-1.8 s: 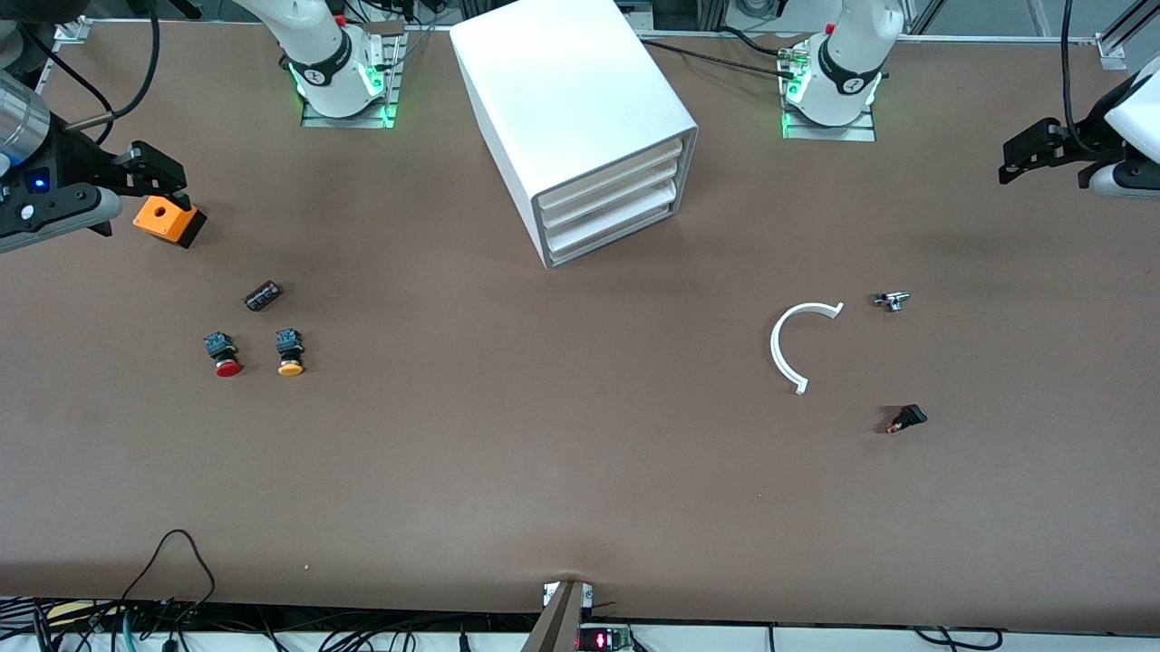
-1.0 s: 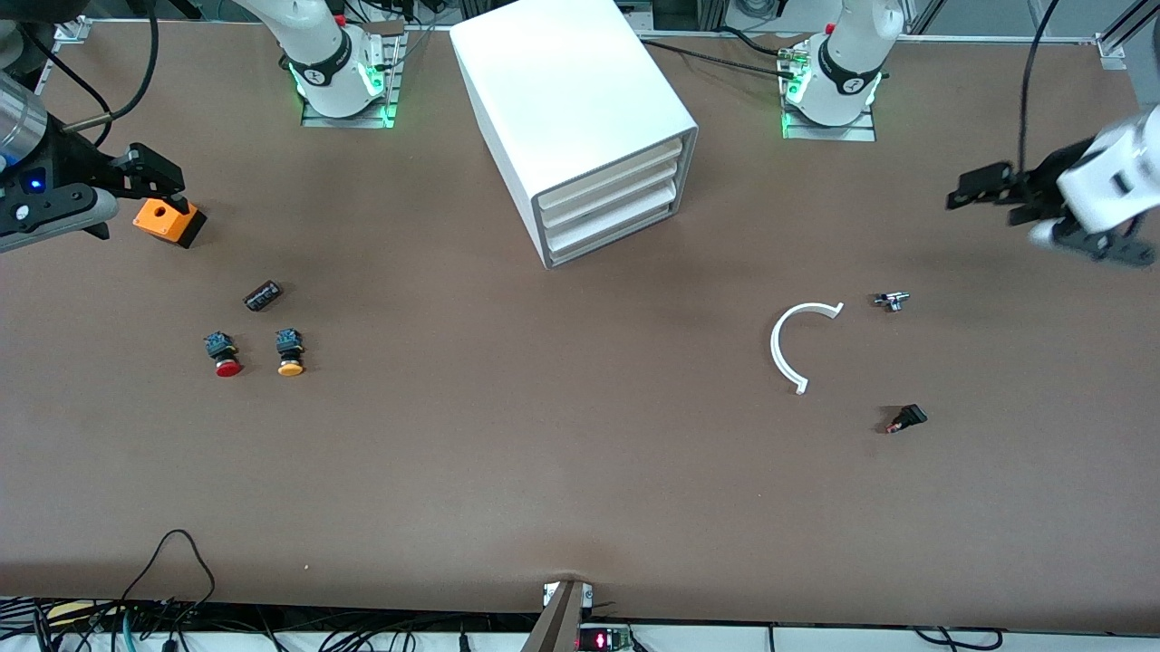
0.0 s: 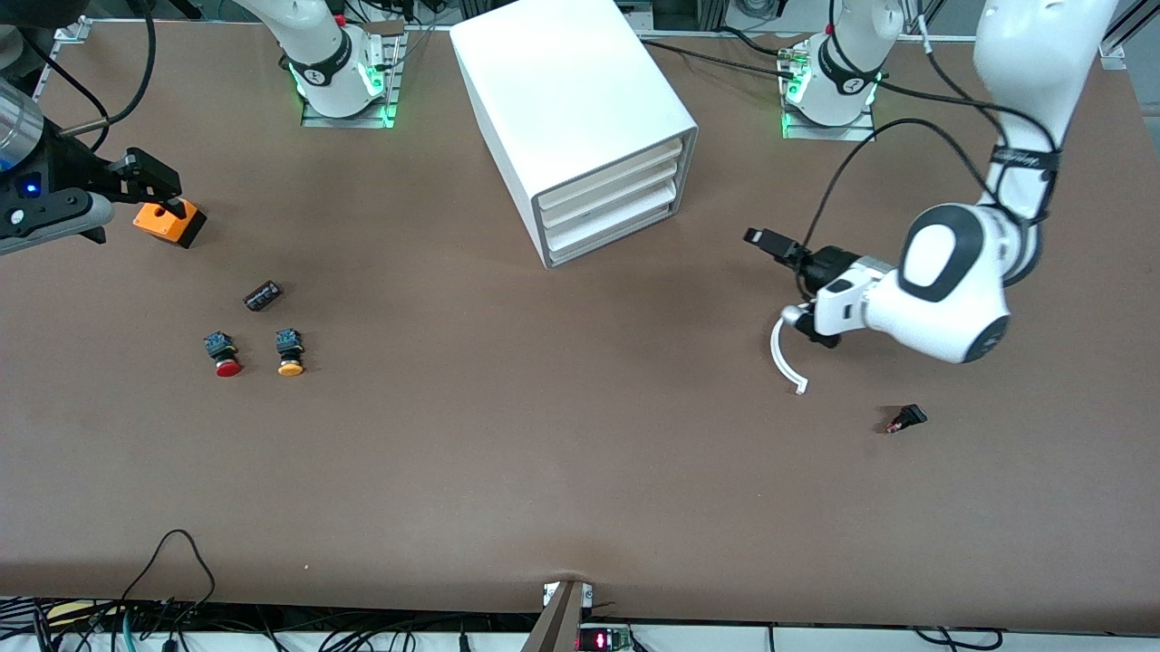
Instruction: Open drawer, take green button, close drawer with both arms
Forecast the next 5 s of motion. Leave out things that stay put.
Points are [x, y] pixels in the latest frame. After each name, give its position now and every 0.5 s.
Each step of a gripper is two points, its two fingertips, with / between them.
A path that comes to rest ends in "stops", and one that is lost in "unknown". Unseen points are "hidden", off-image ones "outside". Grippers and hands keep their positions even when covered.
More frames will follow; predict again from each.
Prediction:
white bottom drawer: [587, 187] [587, 187] [587, 187] [587, 187] [587, 187] [587, 187] [594, 196] [608, 215] [623, 236] stops
green push button: hidden hidden hidden hidden hidden hidden [593, 217] [603, 234] [617, 256] stops
robot's left gripper: [747, 235]/[776, 255] [674, 234]/[694, 256] [636, 224]/[642, 241] [624, 219]/[625, 233] [608, 207]/[609, 216] [609, 213]/[609, 215] [616, 227]/[616, 229] [629, 253]/[630, 255] [646, 275]/[647, 277] [658, 276]/[660, 285] [727, 293]/[734, 305]
robot's right gripper: [106, 236]/[180, 214] [105, 238]/[178, 216] [97, 238]/[171, 217] [97, 238]/[171, 217] [96, 238]/[171, 218] [96, 239]/[170, 218] [102, 245]/[175, 225] [103, 260]/[177, 240] [127, 280]/[197, 259] [189, 292]/[251, 268] [265, 280]/[322, 250]

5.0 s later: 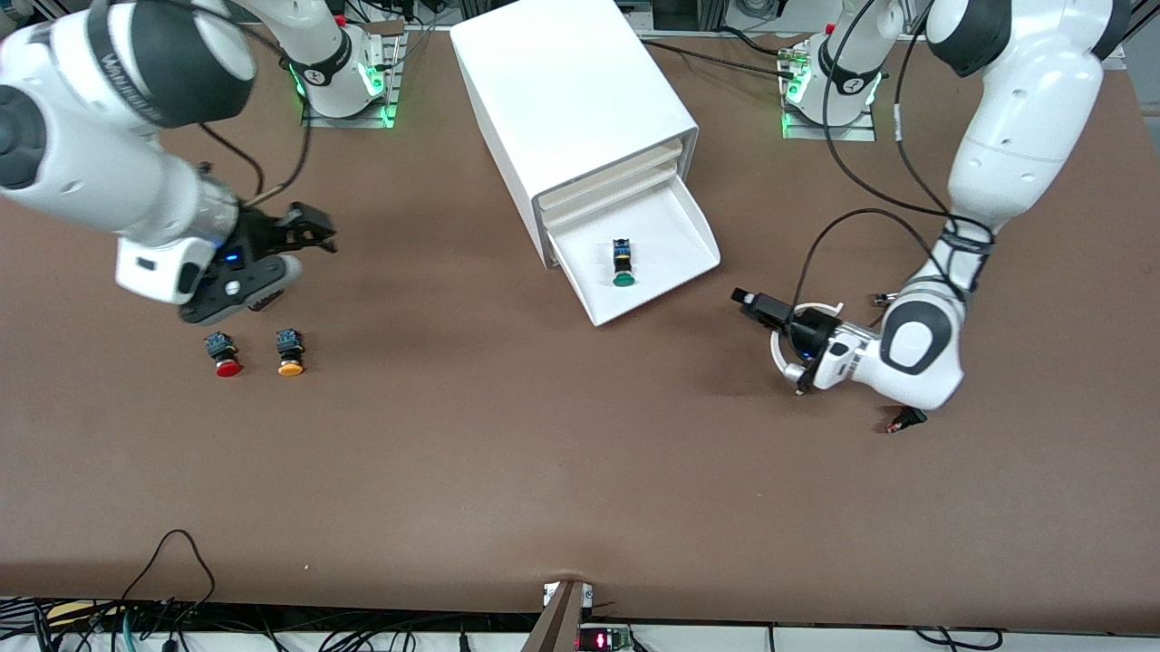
green push button: [622, 263] [622, 263] [622, 263] [622, 263] [622, 263] [625, 263] [627, 264] [611, 272] hidden hidden [286, 270]
robot's left gripper: [732, 293]/[740, 306] [801, 295]/[828, 320] [810, 296]/[850, 314] [797, 301]/[846, 311] [787, 312]/[837, 303] [777, 311]/[827, 302] [766, 305]/[817, 296] [731, 315]/[780, 299] [699, 330]/[746, 310] [662, 334]/[706, 315] [645, 310]/[687, 290]
robot's right gripper: [272, 277]/[329, 248] [439, 260]/[495, 238] [547, 263]/[599, 246] [588, 267]/[639, 255] [599, 264]/[645, 259] [612, 268]/[638, 265] [615, 269]/[632, 267] [599, 278]/[617, 276] [493, 303]/[513, 296] [349, 309]/[368, 299] [289, 282]/[306, 273]

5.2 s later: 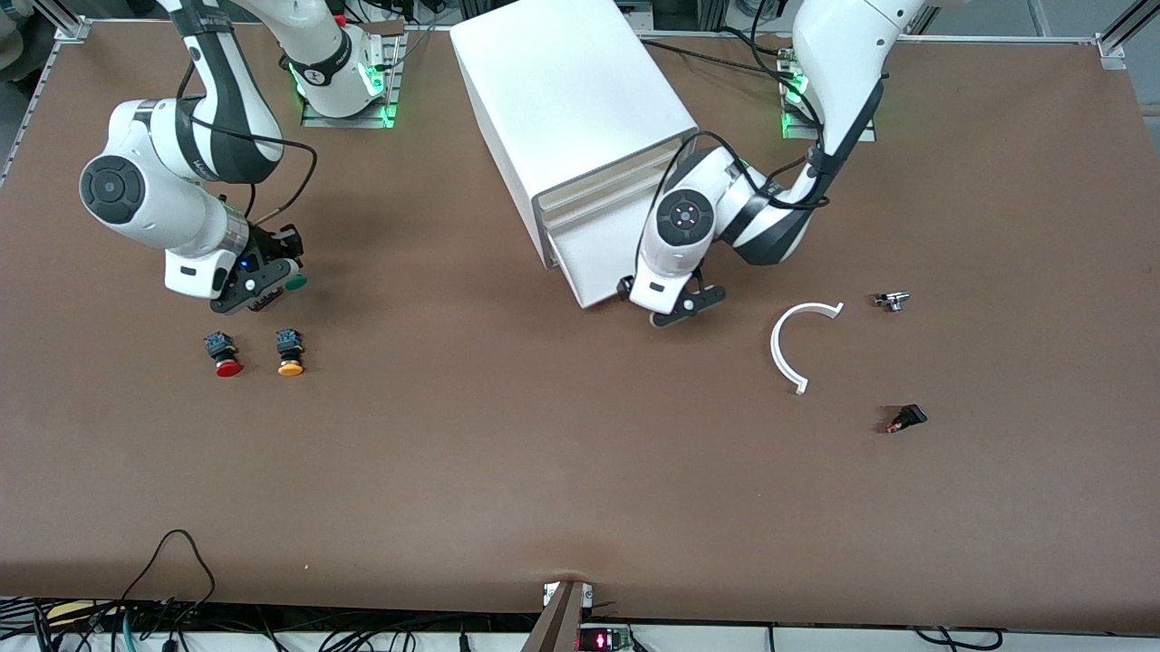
white bottom drawer: [614, 225] [601, 206] [588, 187] stops
robot's left gripper: [636, 294]/[679, 275] [614, 266]/[657, 248] [597, 241]/[641, 225] [592, 234]/[635, 218] [601, 253]/[645, 235] [653, 306]/[702, 291] [764, 332]/[820, 323] [882, 305]/[946, 301] [977, 259]/[1048, 256] [1005, 195]/[1079, 192] [1011, 171]/[1084, 166]
robot's right gripper: [279, 273]/[294, 264] [281, 265]/[295, 257] [290, 263]/[304, 255] [275, 271]/[309, 253] [239, 295]/[286, 272] [184, 283]/[240, 255] [121, 251]/[187, 220] [106, 242]/[174, 210] [94, 235]/[164, 203] [92, 235]/[164, 203] [98, 219]/[170, 196]

